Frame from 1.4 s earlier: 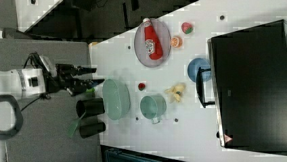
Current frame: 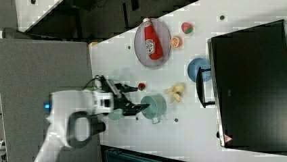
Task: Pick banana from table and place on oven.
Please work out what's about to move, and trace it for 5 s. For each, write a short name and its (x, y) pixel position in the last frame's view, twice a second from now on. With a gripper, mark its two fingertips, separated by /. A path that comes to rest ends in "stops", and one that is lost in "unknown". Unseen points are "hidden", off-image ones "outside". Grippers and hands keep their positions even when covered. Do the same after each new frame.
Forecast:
yellow plush peeled banana: (177, 92) (177, 92) (177, 92) (176, 92) (176, 92) (141, 93) (111, 93) (135, 81) (165, 78) (208, 95) (248, 111)
black robot gripper: (138, 89)/(149, 105) (155, 88)/(166, 103) (165, 89)/(173, 100) (168, 90)/(174, 98) (171, 92)/(175, 96) (134, 93)/(139, 99) (102, 93)/(108, 101) (127, 82)/(132, 89) (156, 77)/(161, 86) (194, 86)/(199, 101) (224, 95)/(229, 114)

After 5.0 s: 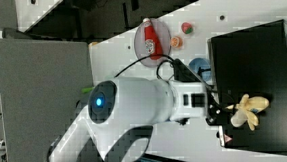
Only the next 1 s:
black robot gripper: (230, 95)/(234, 115) (163, 92)/(174, 112) (113, 89)/(128, 110)

